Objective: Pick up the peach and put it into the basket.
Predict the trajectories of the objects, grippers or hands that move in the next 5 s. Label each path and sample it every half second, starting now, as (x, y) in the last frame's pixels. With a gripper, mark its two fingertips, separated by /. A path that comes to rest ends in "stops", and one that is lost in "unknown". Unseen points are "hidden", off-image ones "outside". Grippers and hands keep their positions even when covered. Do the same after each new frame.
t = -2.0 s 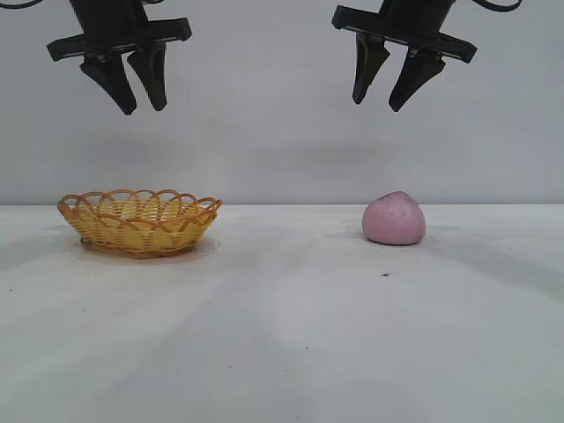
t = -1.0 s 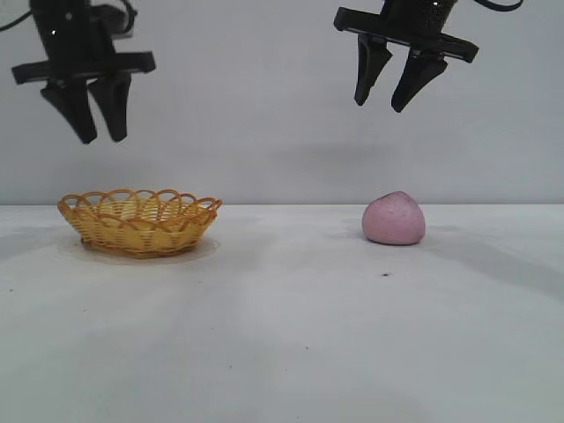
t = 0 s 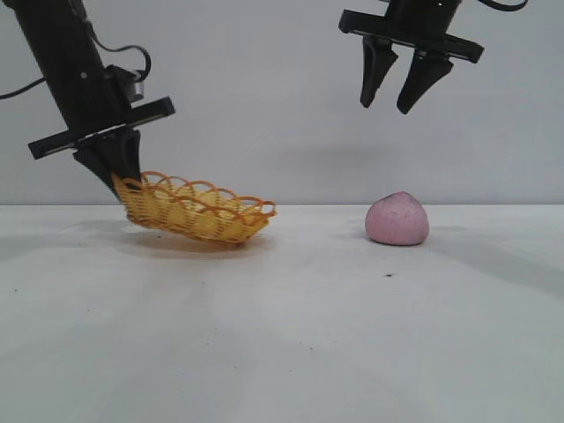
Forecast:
yellow woven basket: (194, 211) (244, 210) (265, 230) (267, 252) stops
left gripper: (126, 202)/(135, 192) (158, 222)/(169, 204) (171, 246)/(187, 224) (159, 265)/(199, 235) (116, 256)/(154, 230) (19, 217)/(31, 211) outside outside outside outside outside
right gripper: (365, 107)/(404, 114) (377, 108)/(415, 115) (378, 108)/(415, 115) (377, 108)/(415, 115) (376, 108)/(414, 115) (374, 107)/(413, 115) (373, 109)/(412, 117) (373, 146)/(412, 154) (373, 163)/(411, 171) (375, 170)/(412, 178) (379, 188)/(414, 193)

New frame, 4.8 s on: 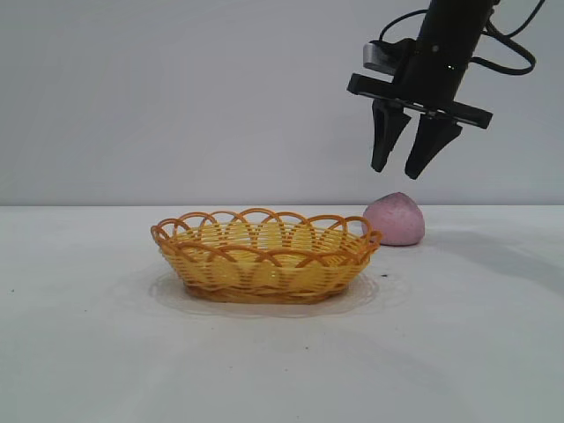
pink peach: (394, 219) (396, 224) (351, 154) (325, 187) (297, 217) (263, 239) (261, 243) stops
right gripper: (377, 172)/(412, 179) (381, 212)/(416, 215) (346, 136)/(365, 132) (316, 169)/(336, 161) (284, 195)/(308, 187) (243, 201)/(280, 205) (287, 181)/(341, 185) (449, 171)/(509, 174) (549, 163)/(561, 166) outside outside

